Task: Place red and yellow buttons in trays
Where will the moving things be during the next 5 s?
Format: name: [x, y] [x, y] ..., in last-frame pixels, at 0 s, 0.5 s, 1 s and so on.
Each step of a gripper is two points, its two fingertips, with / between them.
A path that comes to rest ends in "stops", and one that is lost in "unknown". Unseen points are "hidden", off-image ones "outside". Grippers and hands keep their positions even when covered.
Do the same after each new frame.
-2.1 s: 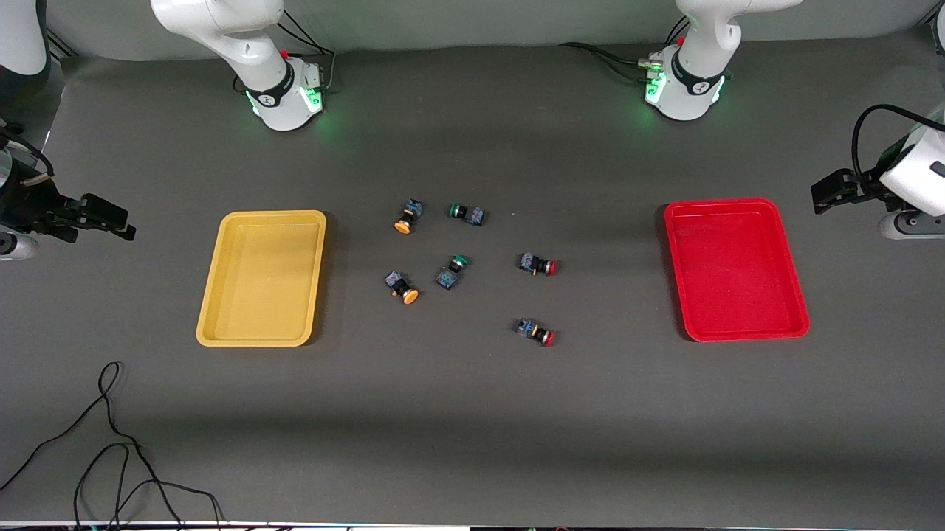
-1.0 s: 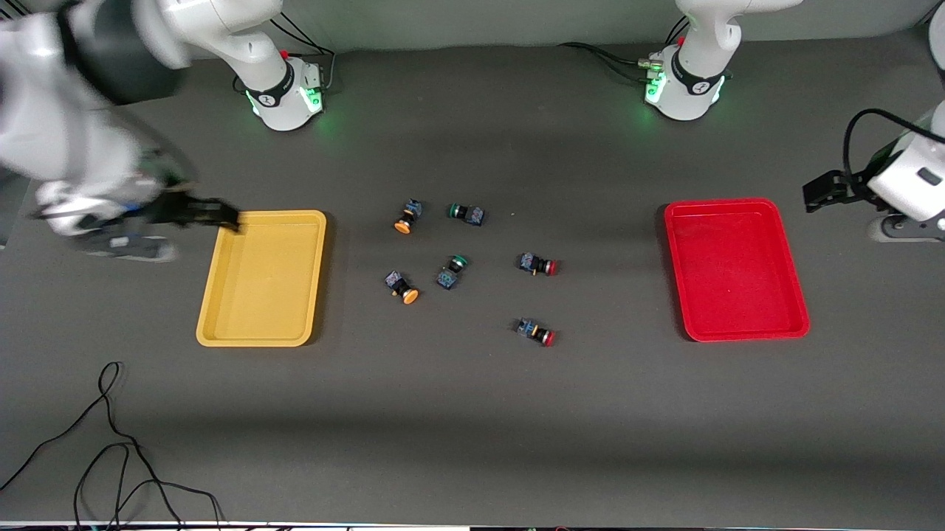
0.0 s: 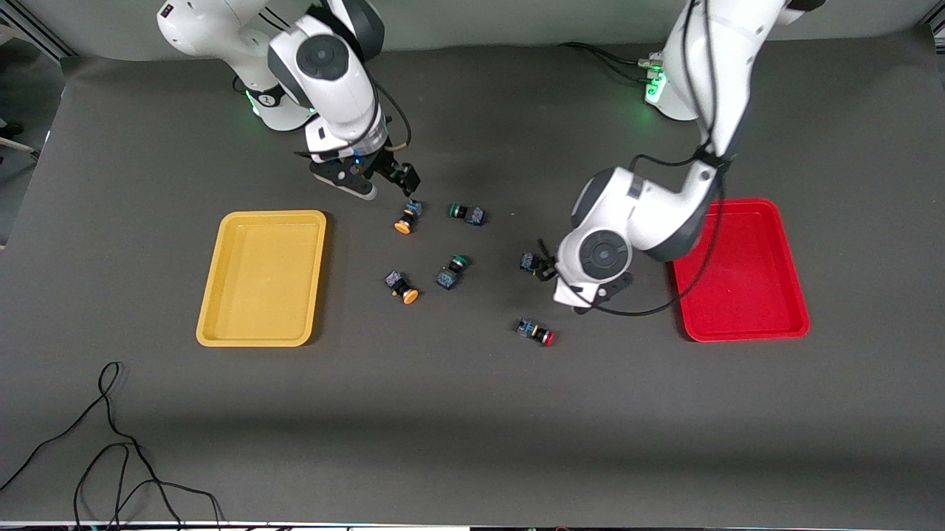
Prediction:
yellow button: [408, 217] [408, 217] [408, 217] [408, 217] [344, 231] [232, 264] [222, 277] [235, 285] stops
red button: [537, 264] [537, 264] hidden hidden hidden hidden hidden [706, 240] hidden hidden [707, 240]
robot's left gripper: [550, 268]/[584, 246] [526, 278]/[552, 250] [522, 271]/[543, 249] [532, 263]/[544, 251] [626, 227]/[646, 217] [721, 208]/[743, 203] [694, 228]/[713, 224] [696, 236]/[715, 232] [698, 234]/[746, 226] [576, 284]/[622, 265] [531, 341]/[562, 314]
robot's right gripper: [371, 177]/[408, 193] [386, 206]/[418, 220] [394, 211]/[422, 223] [403, 217]/[415, 222] [334, 227]/[349, 229] [208, 267]/[224, 266] [222, 279]/[235, 278] [221, 291]/[248, 287] [205, 294]/[248, 289] [309, 277]/[354, 276] [367, 291]/[407, 285]

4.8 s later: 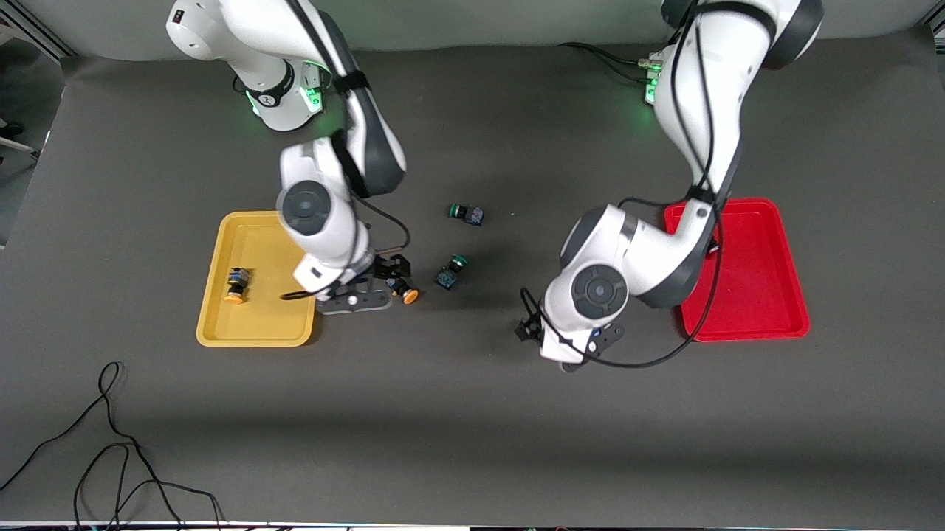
yellow button: [402, 288] [402, 288] [402, 288] [402, 290] [381, 285] [288, 301] [263, 301] [285, 299] stops
red button: [536, 332] [536, 332] hidden hidden hidden hidden hidden [740, 265] stops
robot's left gripper: [529, 328]/[564, 303] [531, 342]/[560, 316] [523, 339]/[547, 317] [533, 328]/[544, 319] [618, 260]/[635, 254] [764, 232]/[783, 232] [745, 255]/[760, 256] [735, 263]/[753, 264] [773, 242]/[825, 243] [809, 215]/[875, 216] [801, 225]/[867, 223]
robot's right gripper: [355, 284]/[398, 279] [371, 292]/[408, 282] [373, 296]/[407, 279] [386, 293]/[401, 286] [370, 282]/[388, 278] [275, 295]/[294, 295] [258, 297]/[275, 298] [264, 298]/[289, 299] [225, 299]/[267, 301] [211, 282]/[258, 283] [164, 281]/[216, 281]

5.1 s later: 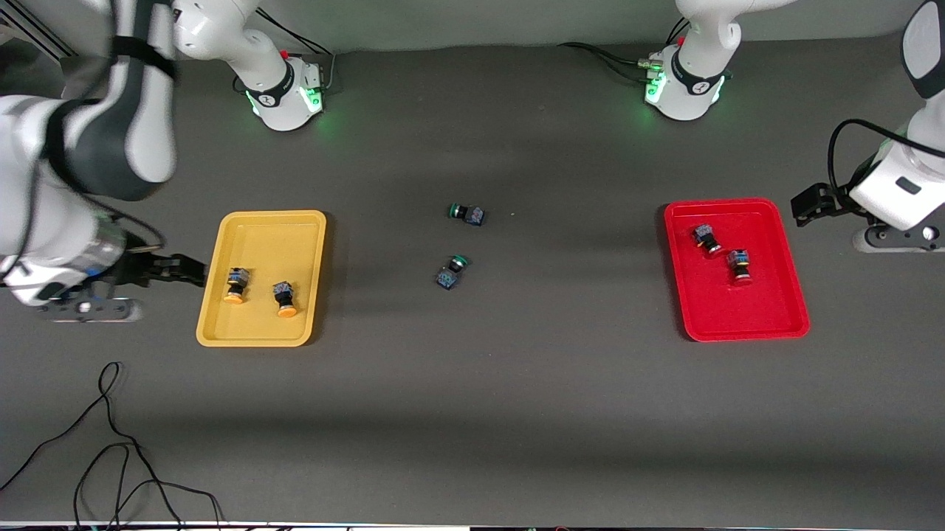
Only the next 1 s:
robot's left gripper: [801, 222]/[867, 220] [812, 204]/[879, 200] [806, 205]/[873, 202]
robot's right gripper: [151, 281]/[202, 282] [96, 256]/[145, 254] [83, 248]/[134, 246]

